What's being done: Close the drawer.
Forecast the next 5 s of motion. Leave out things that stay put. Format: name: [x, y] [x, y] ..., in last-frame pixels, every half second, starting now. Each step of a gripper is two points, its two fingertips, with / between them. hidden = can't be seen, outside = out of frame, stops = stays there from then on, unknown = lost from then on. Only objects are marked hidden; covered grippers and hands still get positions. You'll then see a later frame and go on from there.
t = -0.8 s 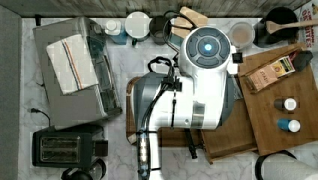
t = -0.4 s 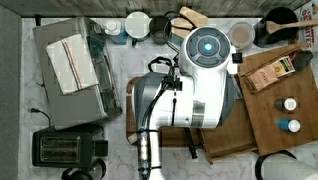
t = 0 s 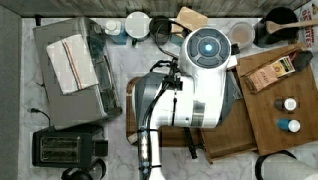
wooden drawer with black handle: [225, 113] [225, 113] [225, 113] [225, 113] [225, 113] [233, 111] [242, 109] [251, 106] [262, 103] [272, 100] [272, 100]
gripper: [192, 75]/[188, 73] [180, 70]/[176, 69] [164, 86]/[160, 86] [163, 114]/[159, 115] [169, 125]/[165, 126] [180, 124]/[176, 126] [189, 121]/[185, 123] [204, 117]/[201, 119] [225, 111]/[221, 113] [229, 109]/[226, 110] [230, 108]/[226, 110]

